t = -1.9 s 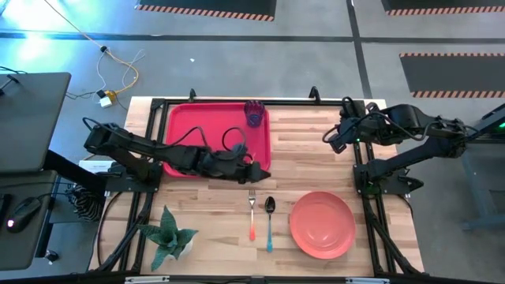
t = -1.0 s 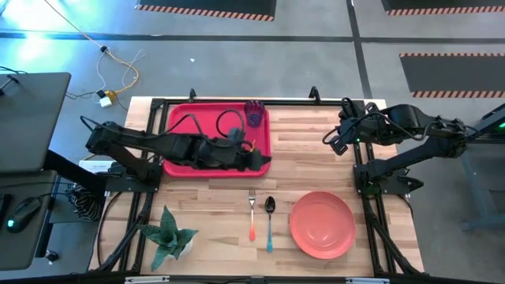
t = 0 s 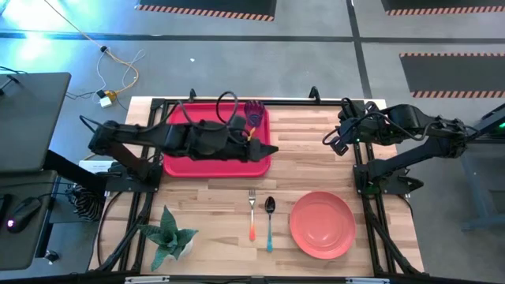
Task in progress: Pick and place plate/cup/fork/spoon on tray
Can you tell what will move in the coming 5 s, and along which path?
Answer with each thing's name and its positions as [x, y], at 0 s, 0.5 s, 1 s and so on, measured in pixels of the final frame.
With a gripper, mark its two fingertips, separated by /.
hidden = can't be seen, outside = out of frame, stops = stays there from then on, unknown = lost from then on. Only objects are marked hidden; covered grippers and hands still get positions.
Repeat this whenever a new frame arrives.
robot's left gripper: [274, 147]/[278, 148] [285, 152]/[289, 153] [276, 170]/[282, 172] [269, 184]/[275, 185] [259, 192]/[265, 192] [250, 203]/[256, 204] [249, 209]/[254, 210] [248, 209]/[254, 210] [251, 210]/[256, 211] [252, 210]/[254, 210] [251, 209]/[252, 209]

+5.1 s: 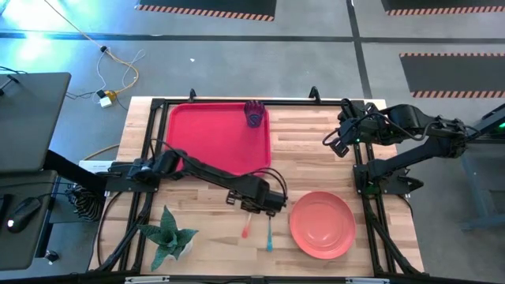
fork with orange handle: [251, 213] [247, 196] [227, 169] [209, 158] [196, 152] [192, 149] [188, 147] [182, 143] [180, 145] stops
robot's left gripper: [252, 208]/[252, 208] [249, 189]/[249, 189] [228, 161]/[228, 161] [208, 151]/[208, 151] [198, 145]/[198, 145] [192, 145]/[192, 145] [187, 143]/[187, 143] [182, 139]/[182, 139] stops
robot's right gripper: [337, 129]/[340, 125] [337, 129]/[340, 125] [337, 130]/[341, 126] [336, 130]/[339, 126] [329, 130]/[332, 127] [326, 129]/[330, 126] [326, 128]/[330, 125] stops

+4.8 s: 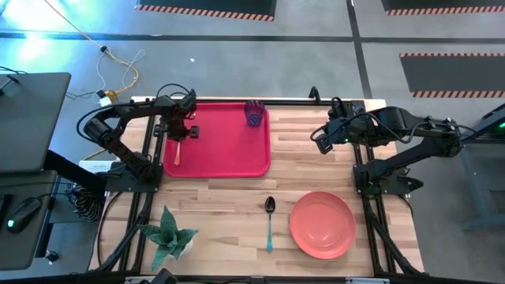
robot's left gripper: [179, 141]/[180, 141] [179, 141]/[181, 142] [177, 136]/[179, 136] [187, 126]/[189, 126] [204, 123]/[205, 124] [211, 128]/[212, 129] [213, 126]/[214, 127] [209, 113]/[210, 115] [206, 109]/[208, 110] stops
robot's right gripper: [322, 127]/[326, 124] [323, 127]/[327, 124] [323, 127]/[327, 124] [322, 130]/[326, 128] [310, 131]/[317, 128] [293, 134]/[301, 131] [274, 135]/[280, 132] [269, 137]/[276, 134] [267, 140]/[274, 138] [265, 142]/[272, 140] [266, 141]/[270, 141]

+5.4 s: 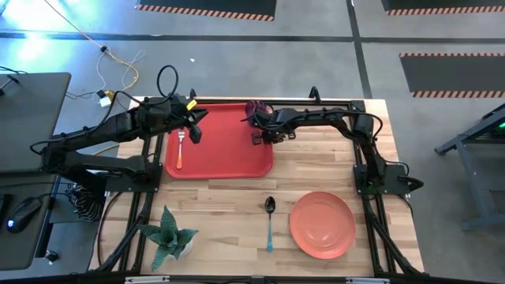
fork with orange handle: [180, 150] [185, 151] [189, 152] [194, 153] [199, 152] [204, 150] [210, 148] stops
red tray: [220, 141] [225, 142] [229, 143] [234, 145] [239, 144] [244, 143] [249, 141] stops
purple cup: [256, 113] [260, 114] [264, 114] [268, 114] [273, 113] [278, 113] [284, 112] stops
robot's right gripper: [268, 142]/[271, 141] [274, 143]/[277, 142] [278, 143]/[281, 142] [283, 143]/[286, 142] [287, 143]/[290, 143] [295, 144]/[298, 143] [299, 142]/[302, 142] [298, 143]/[301, 143] [300, 142]/[305, 141] [302, 140]/[307, 139] [298, 143]/[304, 142]

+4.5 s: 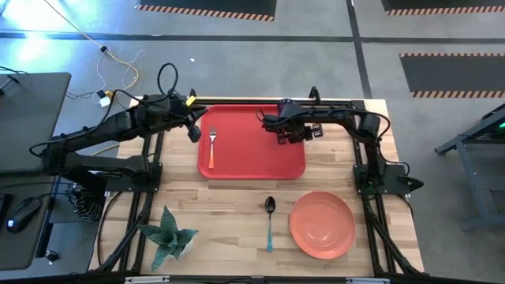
fork with orange handle: [211, 148] [211, 148] [211, 148] [211, 148] [211, 148] [211, 148] [213, 147] [218, 147] [220, 147] stops
red tray: [252, 142] [252, 142] [252, 142] [252, 142] [252, 142] [252, 142] [253, 142] [258, 141] [261, 141] stops
purple cup: [286, 112] [286, 112] [286, 112] [286, 112] [286, 112] [286, 112] [288, 112] [293, 112] stops
robot's left gripper: [206, 107]/[207, 109] [206, 107]/[207, 109] [205, 115]/[205, 117] [201, 127]/[202, 128] [197, 128]/[198, 129] [194, 133]/[196, 134] [196, 137]/[198, 138] [203, 136]/[204, 137] [207, 136]/[209, 136] [204, 139]/[205, 139] [203, 130]/[205, 131]
robot's right gripper: [302, 140]/[307, 139] [298, 143]/[304, 142] [293, 159]/[300, 158] [293, 169]/[299, 169] [300, 142]/[306, 141] [308, 127]/[315, 125] [309, 127]/[315, 125] [309, 127]/[315, 125] [309, 127]/[315, 125] [308, 128]/[314, 127] [305, 148]/[311, 145]

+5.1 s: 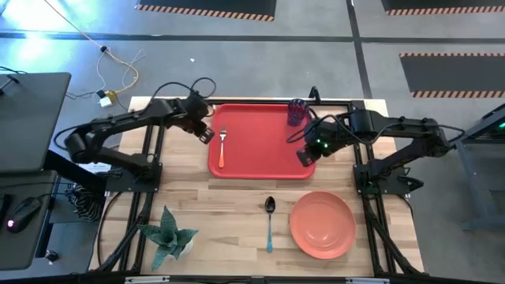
salmon pink plate: [323, 225] [323, 225] [323, 225] [323, 225] [323, 225] [323, 225] [323, 225] [316, 232] [310, 234] [291, 222] [273, 194]
robot's left gripper: [204, 129]/[205, 130] [205, 126]/[206, 127] [209, 126]/[210, 127] [212, 132]/[213, 133] [214, 137]/[215, 138] stops
robot's right gripper: [305, 154]/[311, 151] [303, 174]/[307, 169] [303, 188]/[303, 181] [301, 196]/[298, 190] [298, 205]/[294, 199] [297, 209]/[293, 203] [297, 210]/[294, 204] [296, 207]/[296, 207] [299, 203]/[299, 203] [294, 192]/[294, 192] [292, 175]/[292, 175]

